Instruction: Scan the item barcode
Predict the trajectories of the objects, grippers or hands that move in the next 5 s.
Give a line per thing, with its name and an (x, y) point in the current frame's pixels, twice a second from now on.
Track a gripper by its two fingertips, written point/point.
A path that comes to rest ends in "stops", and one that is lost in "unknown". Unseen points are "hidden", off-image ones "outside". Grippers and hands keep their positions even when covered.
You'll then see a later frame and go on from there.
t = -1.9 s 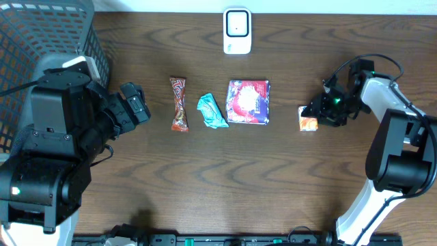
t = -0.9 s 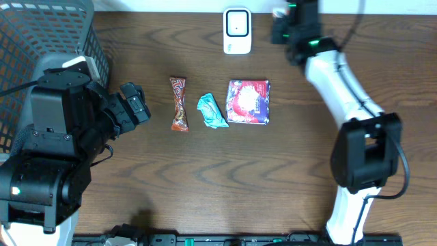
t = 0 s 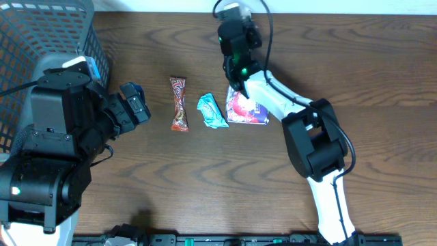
purple and red pack: (248, 102) (248, 102) (248, 102) (248, 102) (248, 102) (248, 102) (249, 103) (296, 83) (305, 103) (291, 104) (277, 105)
robot's right gripper: (249, 19)/(250, 19) (381, 40)/(382, 40) (396, 47)/(428, 60) (340, 37)/(359, 45) (251, 91)/(273, 98) (256, 103)/(279, 112) (259, 110)/(259, 110) (311, 88)/(311, 88) (314, 99)/(319, 99) (251, 100)/(270, 97) (279, 73)/(314, 75)

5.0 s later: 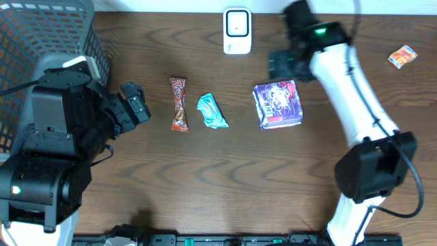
purple and red pack: (277, 105) (277, 105) (283, 104) (300, 99) (286, 94) (264, 104) (257, 110) (257, 110) (257, 114) stops
robot's right gripper: (279, 73)/(314, 75) (284, 94)/(302, 99) (291, 100)/(291, 100) (330, 81)/(330, 81) (279, 94)/(288, 92) (233, 92)/(248, 88) (268, 64)/(293, 66) (255, 89)/(270, 91) (255, 101)/(271, 104) (266, 86)/(283, 93) (265, 100)/(280, 105)

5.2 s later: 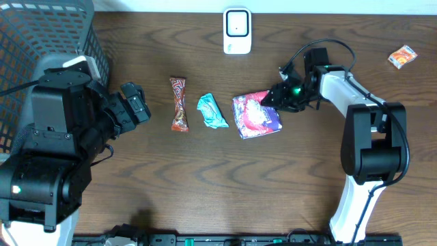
purple and red pack: (257, 114) (253, 83) (259, 34) (272, 28) (347, 54) (398, 72) (404, 78) (405, 83) stops
robot's right gripper: (263, 103)/(270, 106) (262, 63)/(262, 63) (268, 8)/(268, 8) (262, 10)/(262, 10) (400, 54)/(400, 54) (428, 73)/(428, 73) (433, 49)/(430, 83) (360, 31)/(378, 53) (220, 94)/(242, 92) (203, 120)/(220, 114) (221, 121)/(221, 121)

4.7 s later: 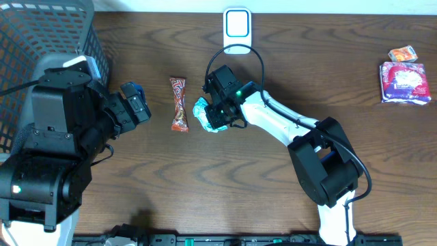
teal packet: (209, 115) (219, 113) (228, 112) (232, 107) (239, 62) (239, 40) (238, 27) (237, 14) (236, 11) (236, 10) hidden
robot's right gripper: (213, 119)/(214, 119) (227, 111)/(227, 111) (234, 116)/(234, 116) (236, 110)/(236, 110) (242, 68)/(242, 68) (245, 18)/(245, 18) (246, 26)/(246, 26) (242, 15)/(242, 15) (250, 15)/(250, 15) (244, 17)/(244, 17) (402, 38)/(402, 38)

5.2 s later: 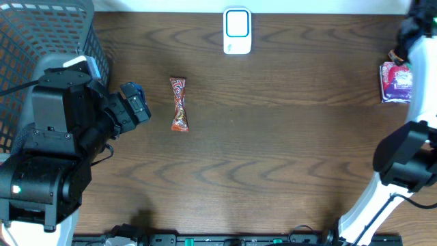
teal packet: hidden (427, 115) (406, 113) (406, 105) stops
red-brown candy bar: (179, 104) (179, 104) (179, 104) (179, 104) (179, 104) (179, 104) (179, 104) (179, 104) (184, 99) (205, 79) (243, 47)
robot's right gripper: (433, 63)/(433, 63) (436, 115)/(436, 115) (408, 109)/(410, 113) (408, 85)/(416, 103) (381, 61)/(391, 77) (253, 51)/(276, 59) (180, 83)/(203, 80) (172, 105)/(187, 102) (180, 107)/(180, 107) (211, 53)/(211, 53) (242, 27)/(242, 27)

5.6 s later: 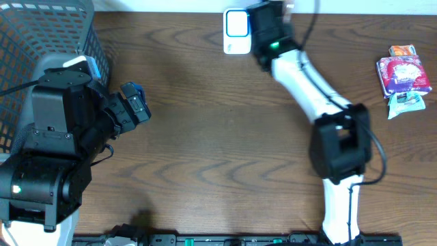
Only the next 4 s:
red-brown candy bar: (287, 10) (341, 61) (394, 113) (416, 133) stops
robot's right gripper: (290, 30)/(290, 30) (405, 80)/(405, 80) (429, 118)/(429, 119) (422, 110)/(431, 122) (414, 92)/outside (346, 157)/(381, 183) (344, 165)/(380, 191) (337, 142)/(374, 157) (306, 139)/(341, 134)

